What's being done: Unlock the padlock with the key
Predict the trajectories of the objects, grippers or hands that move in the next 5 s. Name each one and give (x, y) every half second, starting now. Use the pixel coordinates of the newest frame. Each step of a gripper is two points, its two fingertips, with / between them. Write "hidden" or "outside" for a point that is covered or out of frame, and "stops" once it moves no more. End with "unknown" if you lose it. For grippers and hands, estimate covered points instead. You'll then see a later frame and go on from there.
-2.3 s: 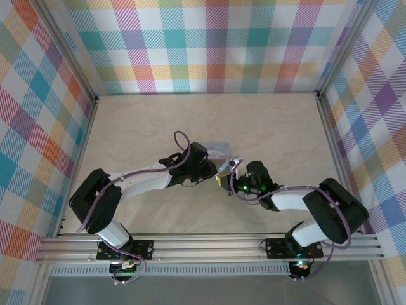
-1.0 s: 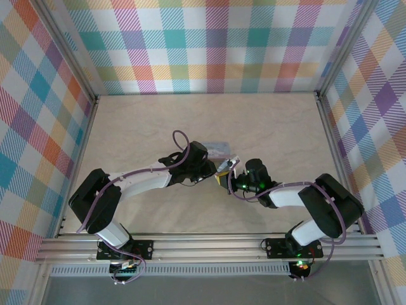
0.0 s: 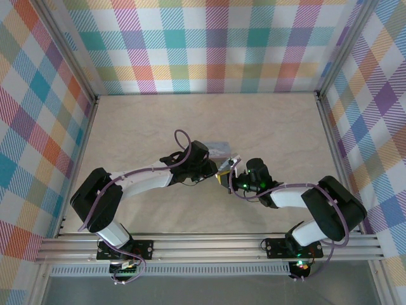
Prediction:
robot's left gripper: (212, 173)/(215, 171) (212, 172)/(216, 171) (214, 177)/(218, 176) (213, 181)/(223, 176) (207, 183)/(215, 178) (212, 182)/(217, 177) (217, 181)/(221, 177) (218, 180)/(223, 174) (218, 180)/(224, 172) (211, 183)/(217, 176) (198, 178)/(203, 173)
robot's right gripper: (219, 175)/(219, 175) (218, 173)/(218, 173) (220, 179)/(220, 179) (221, 183)/(222, 183) stops

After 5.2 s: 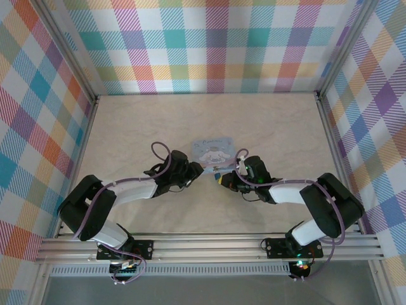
robot's left gripper: (195, 175)/(201, 170) (196, 172)/(202, 167) (208, 180)/(214, 175) (210, 180)/(216, 175) (212, 178)/(217, 172) (215, 175)/(218, 170) (217, 173)/(219, 171) stops
robot's right gripper: (220, 181)/(220, 181) (218, 179)/(218, 180) (218, 179)/(218, 180) (218, 179)/(218, 180) (217, 179)/(218, 179) (217, 178)/(218, 178) (219, 176)/(219, 177) (221, 174)/(225, 177) (228, 168)/(239, 165) (223, 185)/(231, 171) (222, 186)/(225, 173)

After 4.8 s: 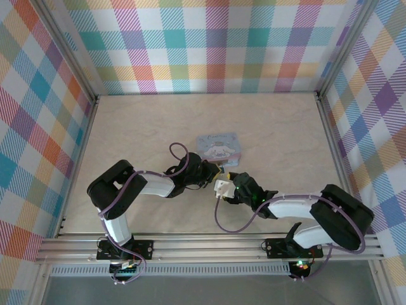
small blue padlock: (221, 170) (221, 170) (221, 169) hidden hidden hidden hidden hidden (221, 161) (221, 164) (220, 167)
robot's left gripper: (219, 172)/(220, 171) (219, 172)/(220, 171) (218, 171)/(219, 170) (218, 169)/(218, 168) (219, 169)/(219, 168) (218, 167)/(218, 166) (217, 167)/(218, 166) (218, 167)/(219, 166) (215, 173)/(219, 167) (205, 171)/(212, 162) (186, 168)/(196, 158)
robot's right gripper: (225, 190)/(228, 177) (221, 181)/(222, 174) (221, 177)/(222, 172) (222, 172)/(222, 171) (224, 171)/(224, 171) (222, 170)/(222, 169) (222, 169)/(223, 169) (223, 169)/(224, 169) (226, 166)/(226, 166) (224, 170)/(224, 169) (223, 173)/(223, 173)

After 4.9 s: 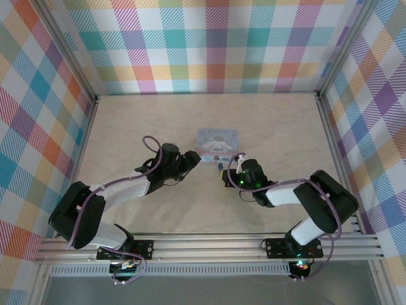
light blue cartoon tin box: (217, 146) (217, 146) (217, 146) (214, 146) (209, 149) stops
small blue padlock: (220, 166) (218, 167) (218, 167) (218, 167) (218, 170) (218, 170) (217, 170) (214, 171) stops
small silver key: (221, 171) (218, 173) (218, 173) (217, 173) (216, 175) (216, 175) (216, 175) (212, 176) stops
robot's left gripper: (189, 168)/(198, 159) (183, 154)/(195, 146) (189, 147)/(203, 142) (186, 153)/(200, 149) (183, 161)/(197, 156) stops
robot's right gripper: (222, 173)/(223, 173) (223, 175)/(225, 176) (223, 160)/(231, 162) (220, 154)/(229, 157) (220, 157)/(228, 158) (213, 162)/(220, 161) (210, 164)/(216, 164) (209, 166)/(214, 165) (211, 168)/(214, 167) (213, 168)/(216, 168) (215, 168)/(215, 168)

